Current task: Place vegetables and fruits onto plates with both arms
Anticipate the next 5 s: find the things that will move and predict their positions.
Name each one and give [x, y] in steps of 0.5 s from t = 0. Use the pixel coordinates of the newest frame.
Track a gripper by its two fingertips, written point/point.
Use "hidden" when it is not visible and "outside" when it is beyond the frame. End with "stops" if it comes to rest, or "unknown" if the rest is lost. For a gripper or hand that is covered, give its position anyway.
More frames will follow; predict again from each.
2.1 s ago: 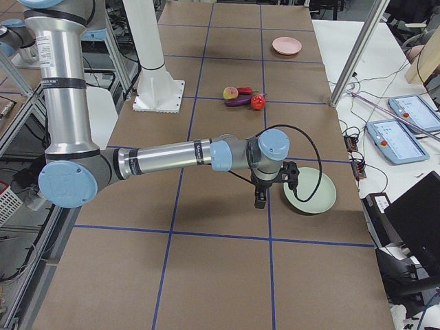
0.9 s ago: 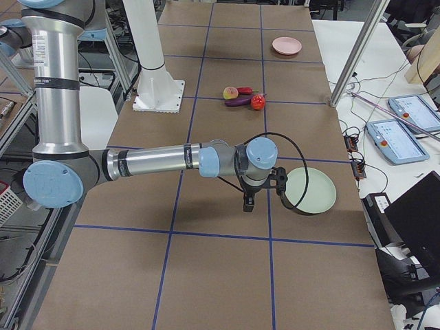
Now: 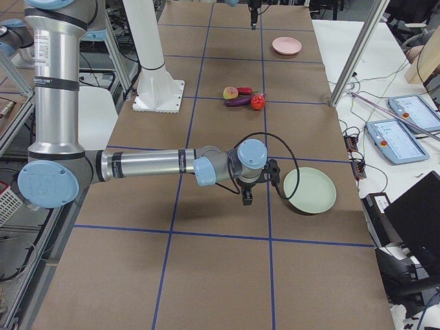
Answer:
red chili pepper: [245, 91] [245, 91] [245, 91] [245, 91] [245, 91] [252, 81] [263, 64] [274, 47] [285, 41] [288, 42] [290, 44]
robot's left gripper: [252, 29]/[253, 32] [249, 50]/[249, 55] [248, 70]/[247, 78] [242, 82]/[240, 91] [242, 87]/[240, 95] [242, 91]/[241, 94] [258, 72]/[258, 75] [273, 49]/[273, 52] [283, 41]/[285, 44] [290, 39]/[292, 42] [291, 37]/[297, 44]
robot's right gripper: [243, 177]/[245, 199] [238, 166]/[243, 186] [240, 156]/[245, 175] [239, 154]/[243, 173] [238, 154]/[242, 173] [238, 154]/[242, 173] [244, 142]/[247, 160] [244, 112]/[243, 127] [237, 96]/[234, 109] [238, 93]/[236, 107] [249, 91]/[246, 104]

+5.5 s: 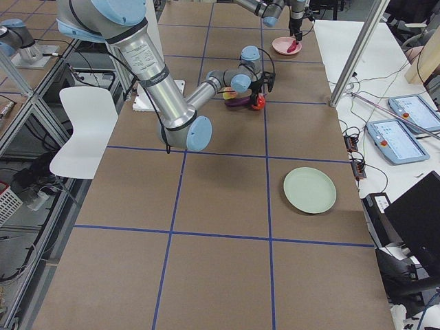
red pomegranate: [258, 102] [258, 102] [258, 102] [258, 102] [258, 102] [258, 102] [274, 104] [297, 132] [312, 160] [316, 181] [313, 186]
robot's left gripper: [291, 37]/[296, 45] [292, 37]/[297, 45] [292, 38]/[297, 46] [292, 38]/[297, 46] [292, 38]/[297, 46] [292, 38]/[297, 46] [291, 42]/[297, 49] [281, 59]/[288, 66] [266, 76]/[275, 83] [250, 89]/[259, 96] [246, 95]/[255, 103]
robot's right gripper: [259, 93]/[255, 105] [265, 92]/[257, 105] [266, 94]/[257, 105] [265, 96]/[256, 107] [262, 97]/[253, 107] [262, 97]/[254, 106] [277, 97]/[269, 107] [302, 122]/[296, 133] [318, 157]/[314, 169] [319, 174]/[315, 186] [316, 179]/[313, 192]

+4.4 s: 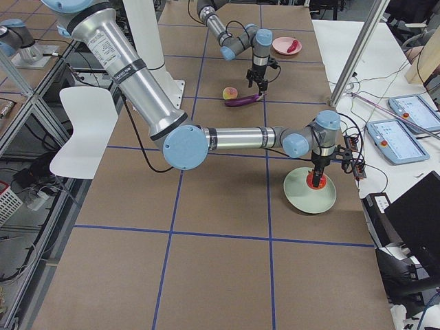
red pomegranate: [316, 181] [313, 185] [310, 190] [308, 193] stops
purple eggplant: [243, 101] [243, 101] [243, 101] [248, 95] [267, 72] [276, 58] [278, 51] [279, 45] [282, 41] [285, 42] [286, 42]
robot's left gripper: [252, 88]/[261, 95] [246, 95]/[255, 103] [247, 99]/[253, 105] [252, 97]/[255, 101] [273, 74]/[277, 77] [286, 52]/[289, 54] [284, 39]/[288, 41] [282, 38]/[286, 39] [282, 38]/[288, 40] [283, 35]/[294, 38] [284, 33]/[296, 36]
robot's right gripper: [319, 173]/[316, 185] [316, 179]/[313, 192] [316, 177]/[312, 193] [316, 165]/[312, 181] [296, 138]/[289, 152] [281, 120]/[271, 133] [275, 111]/[265, 124] [273, 108]/[263, 121] [268, 105]/[258, 117] [252, 96]/[242, 108] [240, 89]/[228, 99]

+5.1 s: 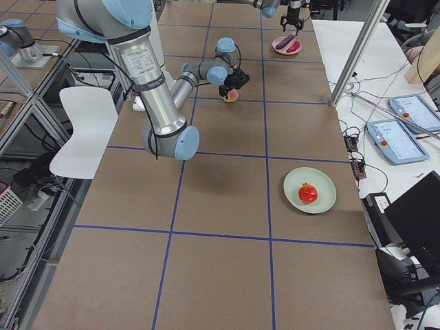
yellow-pink peach: [230, 95] [230, 95] [230, 95] [230, 95] [231, 95] [231, 95] [231, 95] [244, 104] [268, 123] [293, 143] [303, 160]
robot's left gripper: [284, 33]/[296, 36] [285, 32]/[297, 34] [283, 31]/[294, 33] [270, 27]/[278, 31] [263, 26]/[270, 30] [262, 26]/[270, 30] [262, 26]/[270, 30] [262, 26]/[270, 30] [262, 26]/[270, 30] [259, 24]/[266, 28] [255, 23]/[262, 27]
robot's right gripper: [237, 88]/[226, 98] [233, 89]/[221, 97] [233, 87]/[221, 95] [234, 87]/[222, 95] [235, 87]/[223, 94] [236, 89]/[224, 96] [235, 91]/[224, 97] [241, 90]/[231, 96] [268, 100]/[258, 108] [295, 134]/[287, 143] [305, 156]/[300, 167]

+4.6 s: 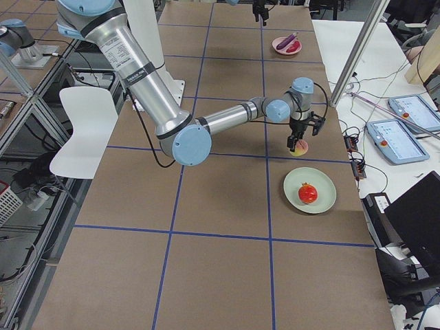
yellow-pink peach: [298, 147] [305, 164] [305, 174] [303, 177] stops
robot's left gripper: [257, 23]/[264, 27] [255, 23]/[261, 27] [254, 23]/[260, 26] [248, 19]/[251, 24] [243, 13]/[243, 18] outside/[246, 4] outside outside stops
robot's right gripper: [299, 141]/[292, 151] [306, 159]/[301, 170] [307, 164]/[302, 177] [297, 164]/[293, 179] [277, 165]/[274, 183] [257, 179]/[256, 200] [240, 199]/[241, 222] [241, 197]/[243, 219] [247, 191]/[249, 213] stops

